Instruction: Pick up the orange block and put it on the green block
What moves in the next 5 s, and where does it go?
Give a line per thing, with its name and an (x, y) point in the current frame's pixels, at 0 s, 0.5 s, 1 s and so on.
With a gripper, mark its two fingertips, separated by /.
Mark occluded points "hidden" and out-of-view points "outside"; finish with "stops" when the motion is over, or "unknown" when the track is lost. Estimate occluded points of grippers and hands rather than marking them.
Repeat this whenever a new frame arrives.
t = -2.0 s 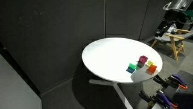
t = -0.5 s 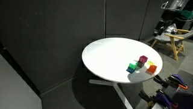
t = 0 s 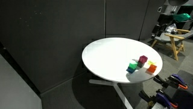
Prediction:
gripper: (158, 37)/(153, 39) (157, 40)/(151, 42) (157, 42)/(151, 45) (159, 45)/(154, 48) (159, 47)/(154, 50) (159, 47)/(154, 50) (159, 47)/(154, 51) (159, 49)/(154, 52) (163, 51)/(157, 54) (167, 53)/(160, 56) (166, 57)/(160, 60)

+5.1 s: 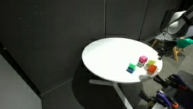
gripper: (166, 57)/(160, 60) (164, 58)/(158, 62) (162, 61)/(156, 65) (160, 62)/(155, 65) (160, 62)/(154, 66) (159, 62)/(153, 66) (159, 62)/(154, 66) (159, 64)/(154, 68) (157, 65)/(153, 69) (156, 65)/(152, 69) (156, 66)/(152, 69)

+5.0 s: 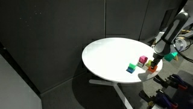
orange block: (153, 68) (153, 68) (155, 66) (158, 64) (158, 62) (155, 61) (151, 62) (147, 61) (144, 61) (140, 60) (138, 59)
gripper: (156, 66)/(152, 69) (156, 67)/(153, 69) (158, 65)/(156, 68) (160, 63)/(158, 65) (161, 60)/(159, 63) (157, 59)/(156, 62) (153, 60)/(152, 63) (149, 60)/(148, 63) (146, 59)/(144, 61) (143, 58)/(141, 61) (140, 57)/(137, 60)

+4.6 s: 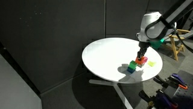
orange block: (140, 60) (137, 59) (136, 59) stops
gripper: (142, 58)/(140, 61) (140, 57)/(137, 60) (138, 57)/(135, 60) (138, 58)/(135, 60) (137, 58)/(135, 61) (139, 57)/(134, 61) (139, 56)/(134, 60) (140, 55)/(135, 59) (142, 54)/(138, 58) (147, 54)/(143, 58) (153, 54)/(148, 57)

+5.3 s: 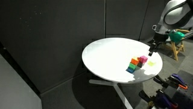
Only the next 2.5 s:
gripper: (155, 53)/(150, 56) (159, 49)/(154, 52) (163, 47)/(157, 50) (166, 46)/(160, 50) (171, 43)/(164, 47) (172, 40)/(166, 44)

